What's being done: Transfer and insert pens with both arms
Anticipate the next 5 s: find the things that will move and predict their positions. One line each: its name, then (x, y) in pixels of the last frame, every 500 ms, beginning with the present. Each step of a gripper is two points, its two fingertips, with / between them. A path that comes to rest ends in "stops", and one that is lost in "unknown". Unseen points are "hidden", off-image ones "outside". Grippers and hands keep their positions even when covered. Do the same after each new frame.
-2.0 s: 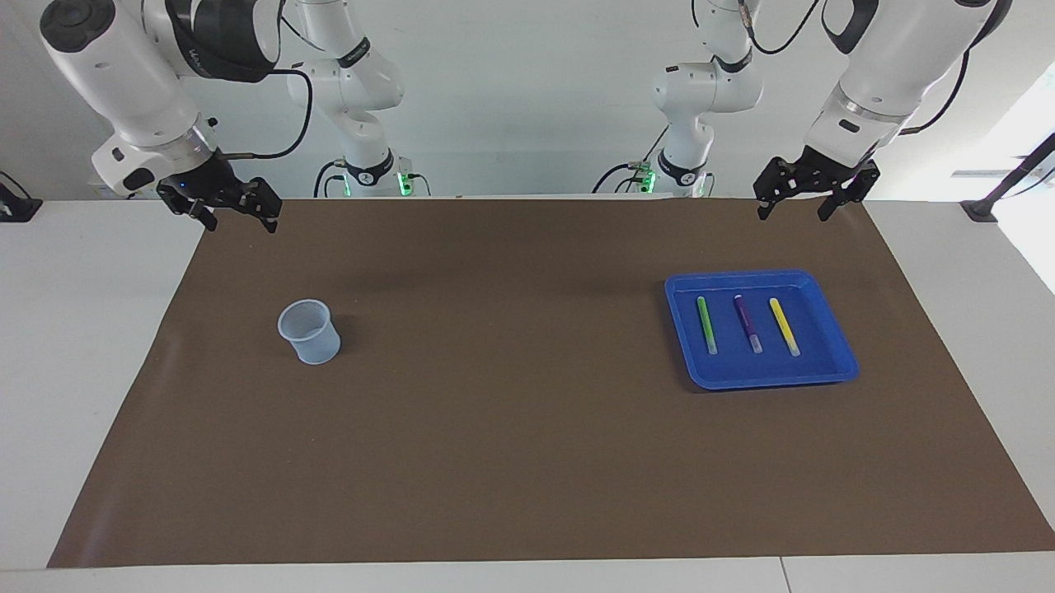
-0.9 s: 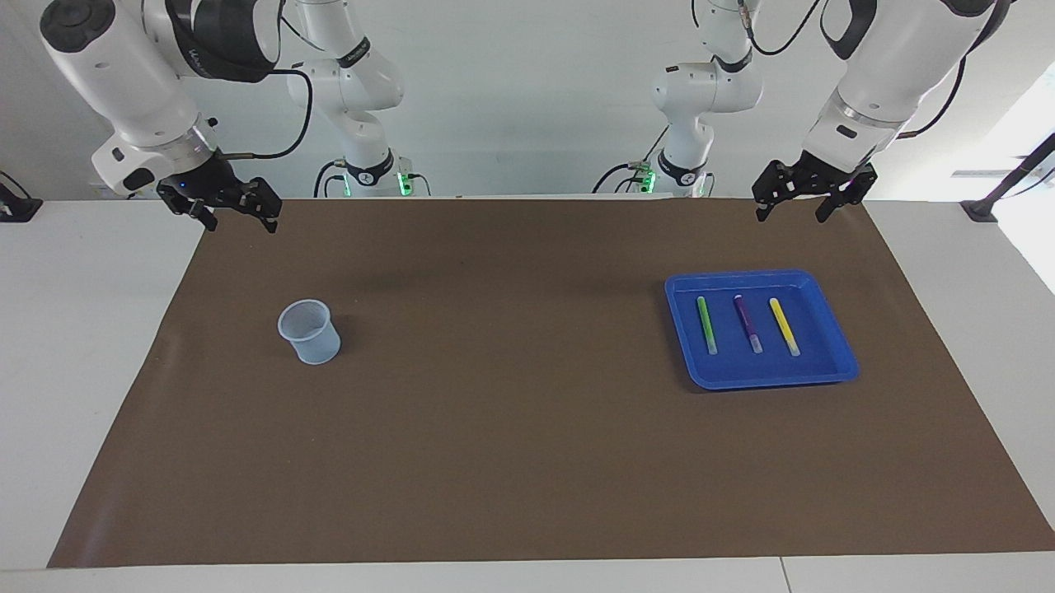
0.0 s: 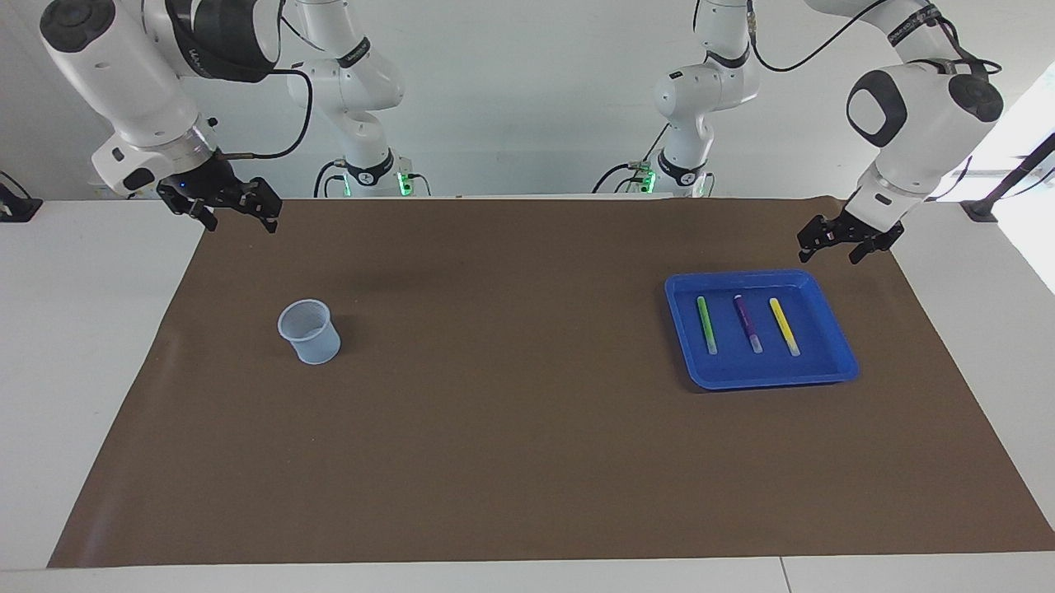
yellow pen: (785, 326) (785, 326) (785, 326) (785, 326) (785, 326) (787, 326) (793, 323) (789, 309) (735, 285) (655, 253) (572, 234)
robot's left gripper: (803, 260)/(850, 260) (790, 294)/(835, 296) (776, 317)/(819, 322) (772, 325)/(807, 329) (771, 328)/(801, 331) (781, 331)/(794, 333) (786, 330)/(794, 331) (786, 316)/(794, 315) (731, 292)/(737, 288) (660, 259)/(661, 252) (568, 247)/(568, 239)

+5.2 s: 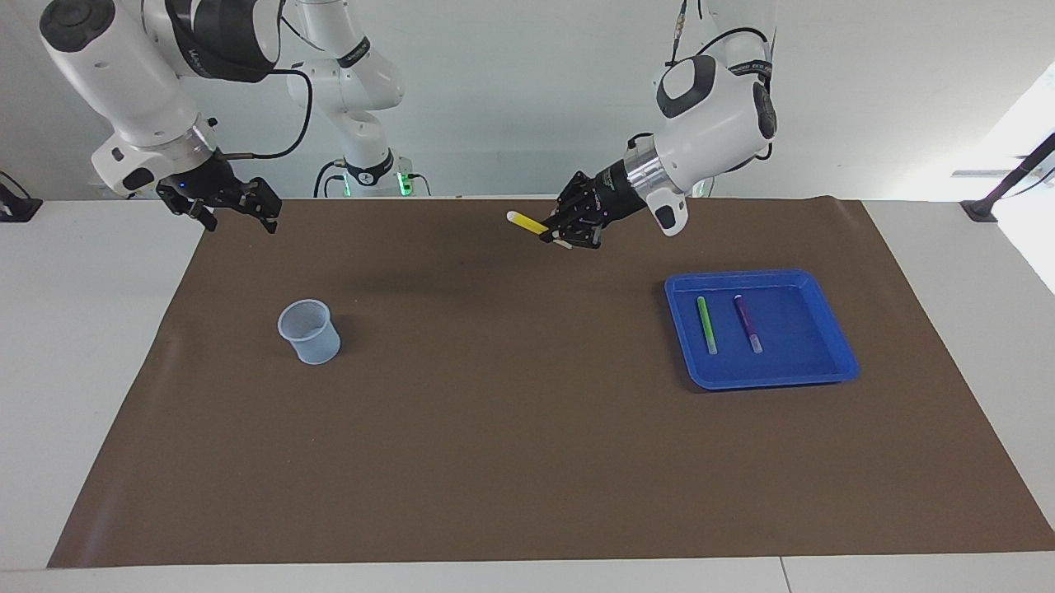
yellow pen: (539, 229) (524, 226) (515, 225) (511, 222) (511, 223) (511, 225) (508, 227) (498, 230) (464, 237) (337, 256) (302, 281)
robot's left gripper: (543, 239)/(542, 231) (524, 233)/(523, 225) (518, 236)/(516, 228) (514, 232)/(512, 224) (515, 233)/(512, 225) (516, 235)/(513, 227) (513, 235)/(511, 227) (513, 236)/(510, 227) (529, 254)/(513, 212) (592, 272)/(583, 231) (657, 275)/(667, 242)
robot's right gripper: (216, 227)/(272, 229) (306, 232)/(357, 218) (387, 228)/(429, 206) (452, 222)/(495, 203) (478, 223)/(514, 209) (484, 224)/(511, 214) (488, 224)/(508, 216) (493, 223)/(502, 220) (448, 234)/(457, 231) (320, 254)/(330, 252) (289, 268)/(299, 266)

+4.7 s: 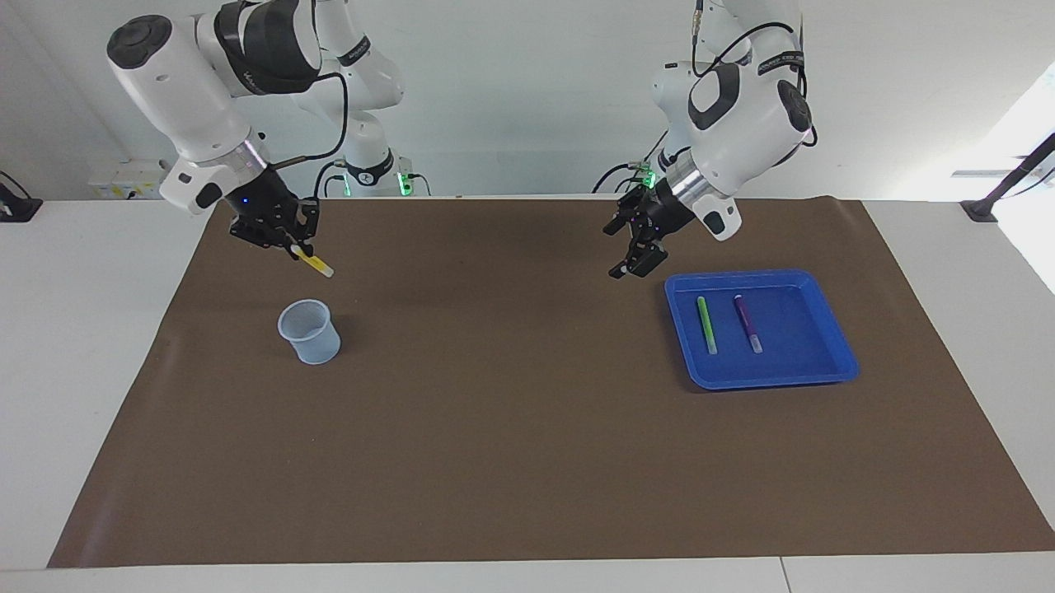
yellow pen: (308, 259) (300, 292) (302, 315) (310, 331) stops
purple pen: (747, 323) (747, 323) (747, 323) (747, 323) (747, 323) (748, 323) (754, 315) (745, 296) (659, 274) (573, 262) (541, 259)
robot's left gripper: (612, 275)/(606, 235) (678, 277)/(694, 248) (730, 293)/(770, 282) (742, 319)/(785, 322) (733, 328)/(769, 331) (741, 332)/(755, 333) (747, 329)/(755, 329) (748, 305)/(755, 303) (657, 281)/(659, 275) (577, 272)/(576, 264) (541, 266)/(538, 258)
robot's right gripper: (300, 256)/(310, 254) (288, 282)/(298, 280) (287, 310)/(297, 307) (297, 313)/(312, 309) (278, 313)/(327, 297) (319, 301)/(365, 286) (380, 261)/(421, 249) (417, 243)/(452, 228) (438, 236)/(471, 219) (463, 239)/(497, 222) (496, 242)/(530, 226)

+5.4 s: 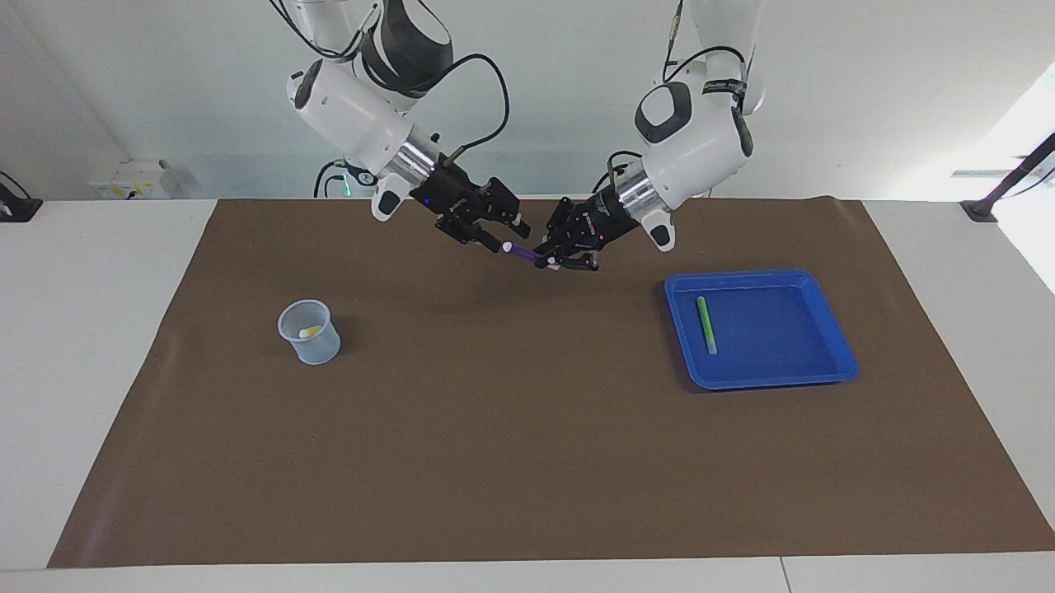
purple pen: (531, 257) (527, 255) (526, 254) (515, 254) (441, 257) (325, 276) (301, 305) (309, 325) (313, 336) stops
robot's left gripper: (537, 266)/(534, 258) (534, 265)/(532, 257) (531, 262)/(529, 254) (532, 262)/(529, 253) (567, 278)/(558, 243) (640, 286)/(649, 252) (693, 288)/(729, 275) (694, 308)/(735, 312) (691, 317)/(726, 321) (695, 324)/(722, 328) (704, 328)/(712, 328)
robot's right gripper: (501, 249)/(528, 235) (510, 255)/(531, 245) (515, 254)/(526, 249) (516, 254)/(523, 250) (439, 261)/(448, 257) (293, 273)/(303, 269) (297, 311)/(307, 306) (292, 315)/(318, 303) (297, 263)/(345, 235) (334, 229)/(374, 198) (385, 221)/(420, 199)

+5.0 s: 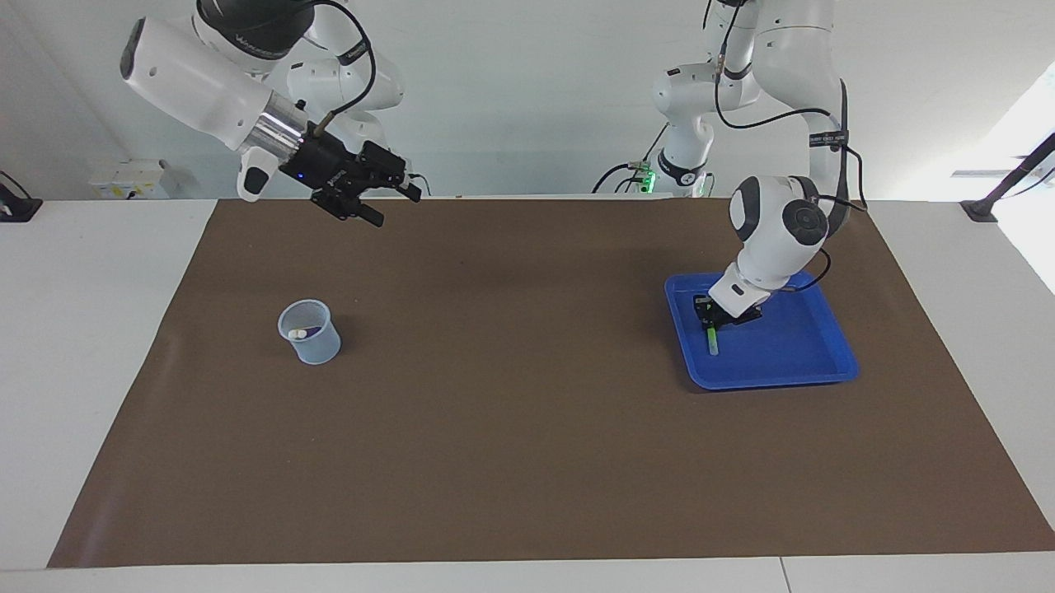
green pen: (710, 324) (716, 318) (725, 307) (656, 285) (585, 263) (546, 250) (532, 246) (527, 245) (528, 245) (524, 244) (468, 245)
robot's left gripper: (704, 328)/(712, 328) (709, 328)/(717, 329) (717, 308)/(725, 307) (660, 280)/(663, 274) (583, 269)/(582, 261) (539, 257)/(538, 248) (528, 253)/(527, 245) (528, 253)/(526, 244) (531, 253)/(529, 244) (532, 258)/(528, 240) (554, 272)/(543, 229)
robot's right gripper: (385, 222)/(419, 199) (406, 213)/(436, 194) (425, 212)/(456, 192) (430, 212)/(463, 191) (465, 217)/(500, 196) (481, 230)/(517, 209) (500, 243)/(536, 224) (506, 244)/(532, 230) (513, 245)/(521, 241) (512, 245)/(520, 241) (451, 243)/(461, 239)

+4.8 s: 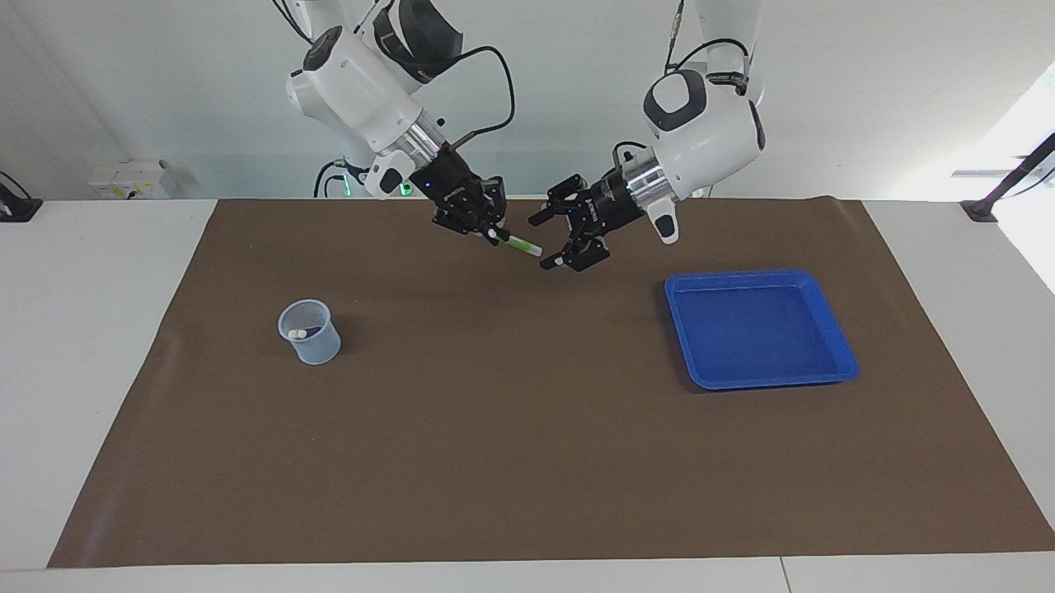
green pen: (516, 242) (400, 250) (312, 265) (305, 308) (313, 319) (315, 334) stops
robot's left gripper: (542, 266)/(531, 227) (573, 277)/(566, 236) (629, 284)/(636, 249) (694, 271)/(723, 247) (744, 225)/(793, 215) (758, 201)/(811, 201) (758, 222)/(814, 223) (749, 223)/(807, 224) (757, 223)/(814, 223) stops
robot's right gripper: (499, 242)/(507, 239) (389, 252)/(399, 249) (306, 266)/(318, 261) (298, 309)/(308, 304) (307, 312)/(321, 306) (256, 278)/(311, 255) (197, 194)/(262, 176) (191, 191)/(256, 183) (213, 192)/(275, 187) stops

